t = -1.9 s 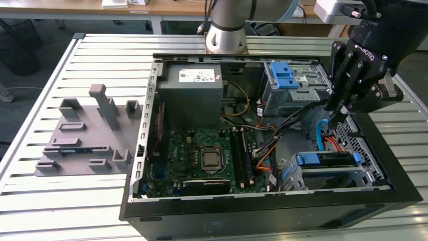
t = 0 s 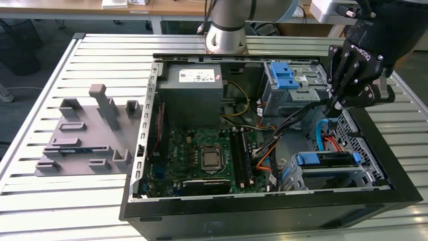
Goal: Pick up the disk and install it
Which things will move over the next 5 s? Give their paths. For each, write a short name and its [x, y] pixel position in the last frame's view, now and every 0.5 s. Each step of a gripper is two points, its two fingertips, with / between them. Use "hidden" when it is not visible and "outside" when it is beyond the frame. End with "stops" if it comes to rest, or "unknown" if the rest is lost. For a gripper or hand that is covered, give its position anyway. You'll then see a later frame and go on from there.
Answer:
gripper: [332, 115]/[332, 115] [329, 115]/[329, 115] [328, 115]/[328, 115] [330, 115]/[330, 115] [331, 115]/[331, 115] [331, 115]/[331, 115] [330, 115]/[332, 118] [330, 116]/[332, 119] [329, 116]/[332, 122] stops

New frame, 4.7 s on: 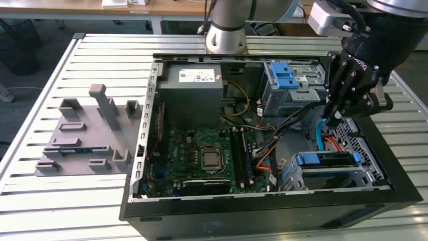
gripper: [328, 118]/[332, 124] [328, 119]/[332, 126] [327, 120]/[331, 127] [327, 122]/[331, 128] [328, 123]/[330, 127] [328, 124]/[330, 127] [328, 124]/[329, 127] [328, 124]/[329, 127] [328, 124]/[330, 129] [328, 126]/[331, 132] [327, 128]/[330, 134]

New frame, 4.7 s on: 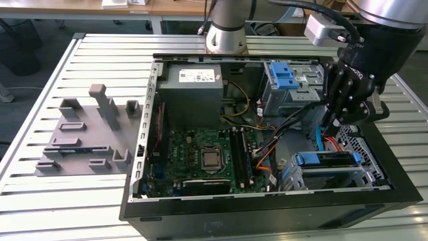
gripper: [327, 127]/[331, 133] [326, 129]/[329, 134] [325, 128]/[327, 130] [322, 123]/[324, 126] [324, 127]/[325, 130] [326, 134]/[327, 137] [326, 134]/[327, 137] [327, 135]/[328, 138] [327, 137]/[328, 139] stops

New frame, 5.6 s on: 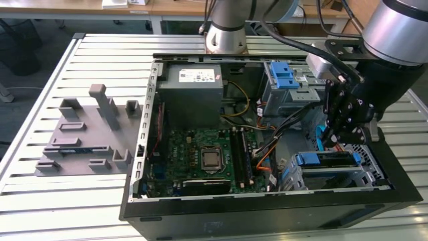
gripper: [327, 141]/[329, 144] [328, 142]/[329, 144] [328, 144]/[329, 146] [328, 145]/[330, 148] [329, 147]/[330, 150] [330, 152]/[332, 155] stops

